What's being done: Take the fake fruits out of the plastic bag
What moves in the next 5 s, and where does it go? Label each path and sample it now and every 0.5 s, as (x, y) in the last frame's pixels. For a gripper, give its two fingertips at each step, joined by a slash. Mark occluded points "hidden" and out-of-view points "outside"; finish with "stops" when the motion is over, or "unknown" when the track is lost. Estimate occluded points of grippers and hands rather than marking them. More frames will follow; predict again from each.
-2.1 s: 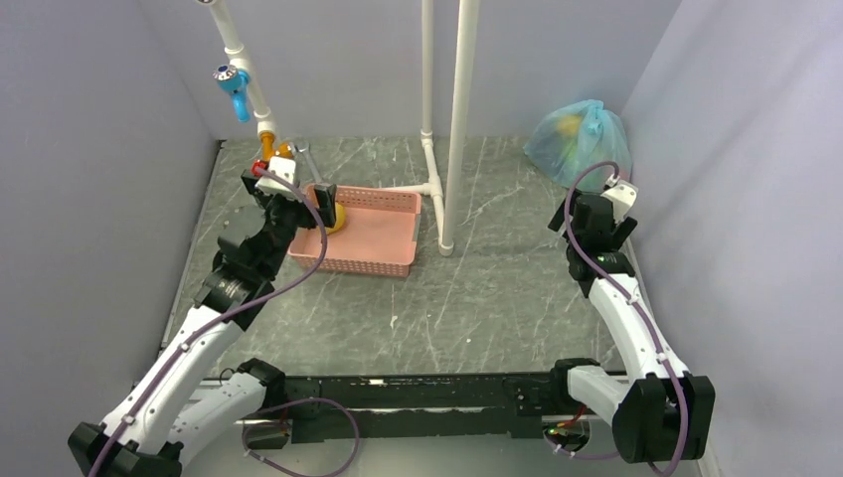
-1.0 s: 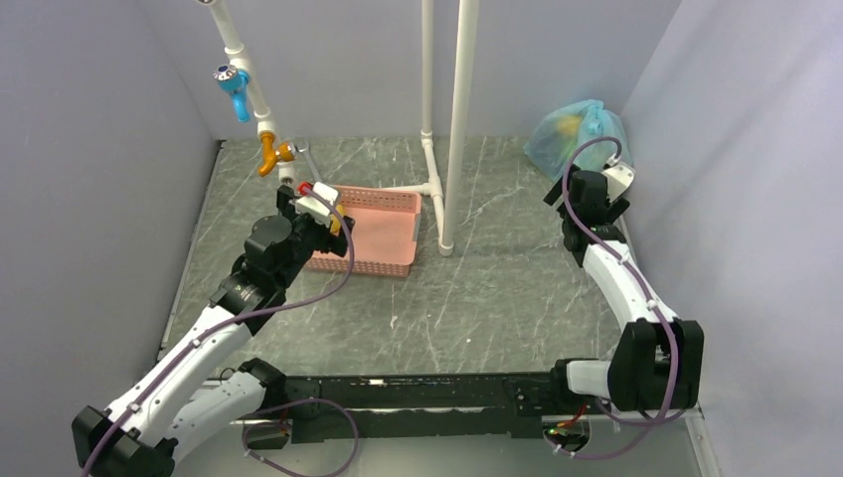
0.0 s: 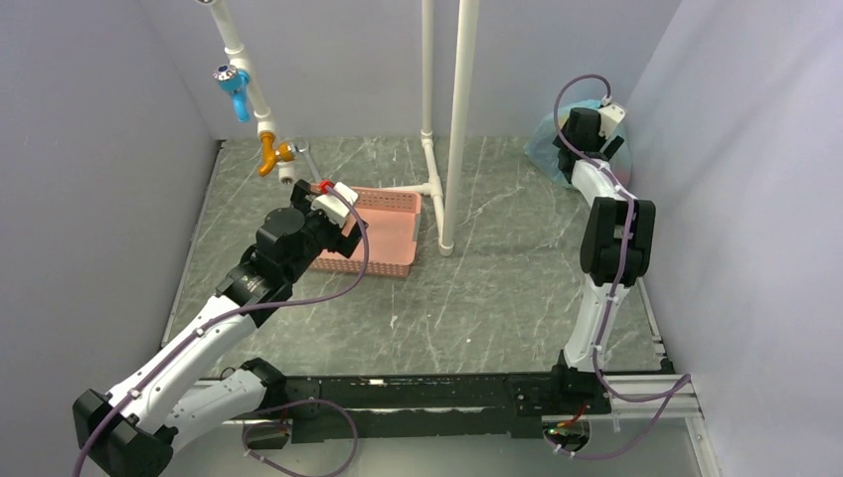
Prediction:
light blue plastic bag: (578, 146) (578, 146) (578, 146) (575, 155) (567, 191) (532, 240) (506, 272) (509, 287) (513, 291) stops
red fruit: (616, 173) (616, 173) (616, 173) hidden hidden hidden hidden hidden (541, 319) stops
robot's left gripper: (323, 196)/(360, 221) (324, 196)/(360, 221) (323, 195)/(359, 220) (321, 195)/(358, 219) (319, 194)/(357, 218) (329, 195)/(366, 219) (368, 213)/(396, 235) (452, 266)/(473, 290) (467, 273)/(489, 300) (479, 256)/(502, 282) (488, 246)/(506, 267)
robot's right gripper: (572, 140)/(599, 158) (579, 141)/(601, 155) (578, 149)/(591, 156) (572, 182)/(572, 182) (542, 229)/(542, 229) (504, 282)/(505, 282) (478, 333)/(479, 333) (489, 288)/(519, 298) (537, 242)/(559, 257) (524, 265)/(534, 272) (512, 279)/(522, 285)

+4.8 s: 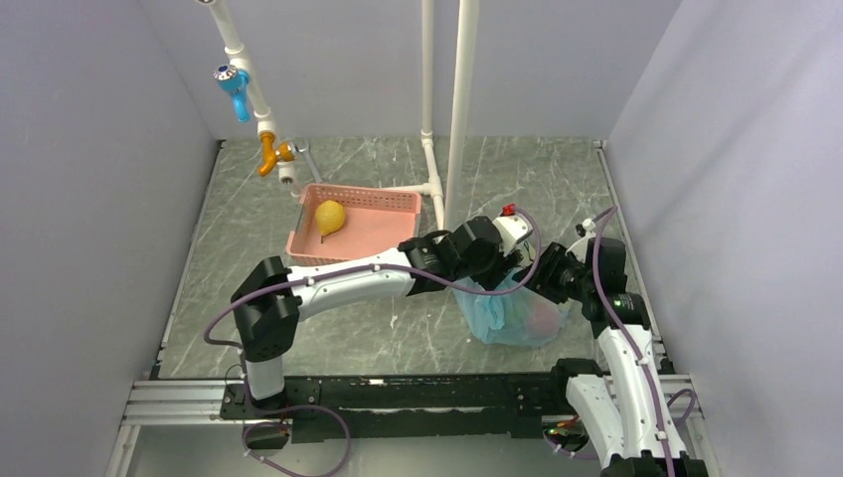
robot's left gripper: (485, 252)/(504, 273) (494, 255)/(506, 268) (500, 268)/(500, 268) (501, 267)/(501, 267) (496, 264)/(496, 264) (478, 247)/(478, 247) (483, 250)/(483, 250) (485, 252)/(485, 252) (482, 251)/(482, 251) (472, 242)/(472, 242) (476, 240)/(479, 242)
robot's right gripper: (515, 276)/(525, 282) (512, 277)/(522, 283) (505, 280)/(517, 286) (498, 284)/(505, 288) (503, 282)/(503, 282) (540, 289)/(540, 289) (533, 268)/(546, 274) (505, 273)/(525, 275) (515, 265)/(515, 265) (530, 265)/(530, 265) (555, 266)/(555, 266)

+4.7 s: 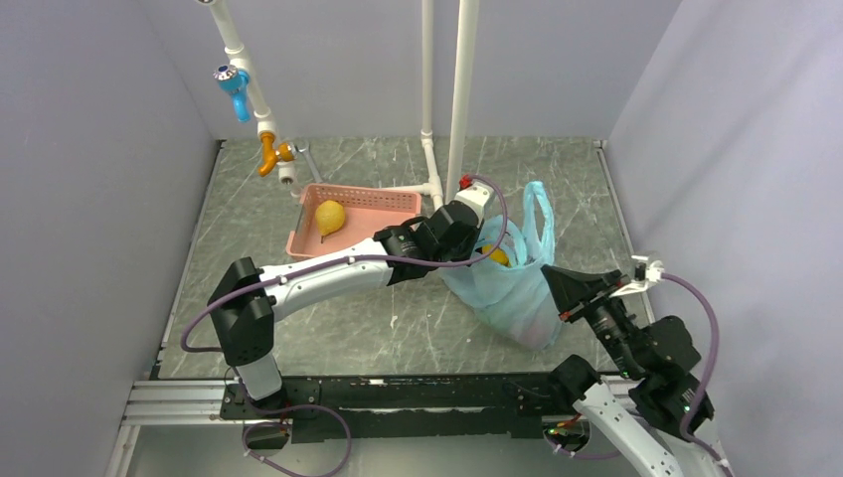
light blue plastic bag: (503, 278) (504, 283) (506, 288) (507, 290) (504, 283) (513, 282) (524, 285) (519, 287) (515, 290) stops
robot's left gripper: (471, 243)/(471, 243) (481, 233)/(496, 247) (529, 236)/(550, 265) (501, 237)/(528, 271) (492, 236)/(506, 251) (458, 198)/(458, 198) (437, 205)/(437, 205) (439, 213)/(439, 213) (437, 214)/(437, 214) stops
robot's right gripper: (545, 264)/(545, 264) (544, 267)/(544, 267) (538, 272)/(539, 272) (536, 274)/(536, 274) (536, 274)/(536, 274) (547, 275)/(547, 275) (591, 303)/(591, 303) (614, 278)/(641, 291) (499, 239)/(538, 225) (493, 273)/(526, 258) (514, 260)/(522, 257)

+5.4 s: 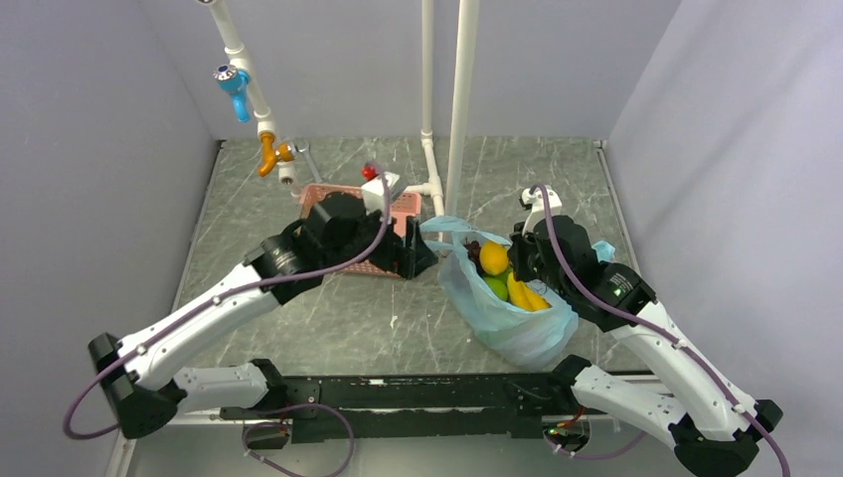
light blue plastic bag: (512, 293) (511, 293) (510, 294) (508, 297) (507, 296) (506, 287) (505, 271) (516, 270) (519, 270) (516, 271) (509, 275)
round yellow-orange citrus fruit: (493, 258) (493, 258) (494, 259) (495, 259) (493, 262) (490, 262) (496, 252) (508, 249) stops
yellow banana bunch: (526, 294) (526, 294) (523, 291) (519, 287) (518, 286) hidden (507, 283) (514, 277) stops
dark purple grapes: (476, 254) (476, 254) (476, 257) (477, 260) (477, 261) (478, 255) (482, 244) hidden hidden hidden (493, 242)
robot's left gripper: (406, 243)/(437, 258) (445, 300)/(468, 290) (477, 308)/(500, 286) (470, 311)/(478, 304) (459, 294)/(459, 294) (439, 298)/(439, 298) (449, 278)/(470, 286) (463, 256)/(481, 276) (491, 265)/(514, 286) (480, 261)/(503, 281) (477, 262)/(500, 283)
robot's right gripper: (510, 252)/(510, 252) (508, 251)/(508, 251) (510, 252)/(511, 252) (519, 246)/(519, 246) (550, 223)/(551, 223) (564, 192)/(565, 192) (519, 210)/(522, 210) (514, 226)/(515, 226) (512, 225)/(559, 223) (514, 250)/(550, 252) (515, 279)/(545, 282)

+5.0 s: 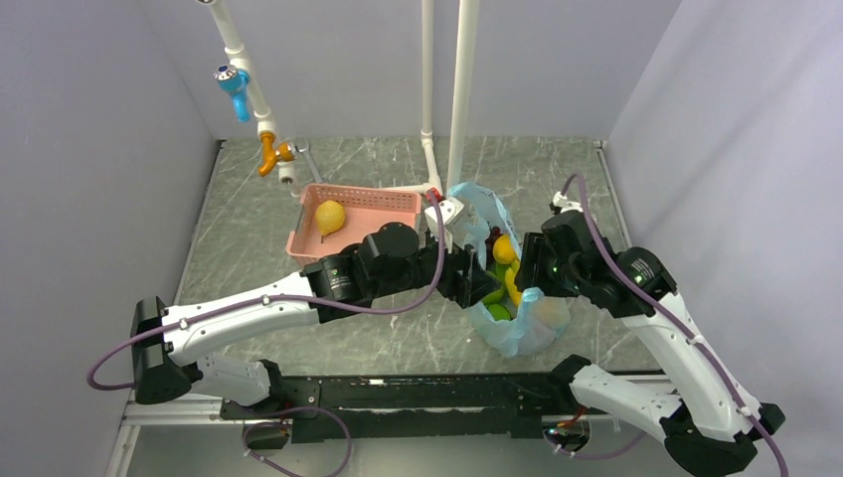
small green striped watermelon: (498, 314) (496, 318) (494, 320) hidden hidden hidden (478, 283) (406, 271) (346, 255) (368, 230) (388, 219)
robot's left gripper: (477, 262)/(500, 283) (496, 270)/(505, 279) (496, 282)/(511, 297) (474, 296)/(502, 320) (463, 303)/(490, 325) (466, 294)/(489, 316) (476, 270)/(500, 293) (418, 269)/(437, 291) (335, 251)/(364, 253) (367, 207)/(396, 206) (378, 213)/(405, 212)
robot's right gripper: (518, 280)/(544, 283) (525, 290)/(526, 290) stops

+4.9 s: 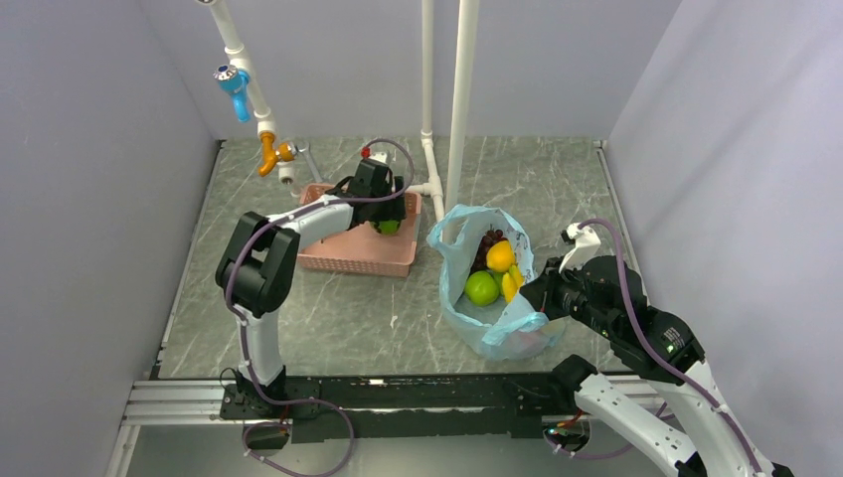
small green striped watermelon: (387, 219) (390, 219) (392, 218) (388, 215) (376, 214) (364, 215) stops
yellow banana bunch: (512, 285) (512, 285) (512, 285) (512, 285) (512, 285) (512, 285) (514, 287) (517, 295) (523, 300) hidden (523, 294)
dark purple grapes: (487, 248) (487, 248) (487, 248) (487, 248) (487, 248) hidden (488, 247) (488, 249) (481, 265) (482, 261) (489, 246)
red fruit: (526, 341) (526, 341) (526, 341) (526, 341) (526, 341) (526, 341) (525, 341) (523, 341) hidden hidden (507, 316)
robot's left gripper: (377, 214)/(404, 212) (376, 213)/(408, 212) (364, 239)/(394, 238) (408, 313)/(430, 331) (466, 282)/(485, 296) (484, 286)/(498, 297) (500, 309)/(509, 317) (505, 321)/(524, 341) (512, 321)/(532, 342) (513, 320)/(524, 330) (500, 307)/(511, 319)

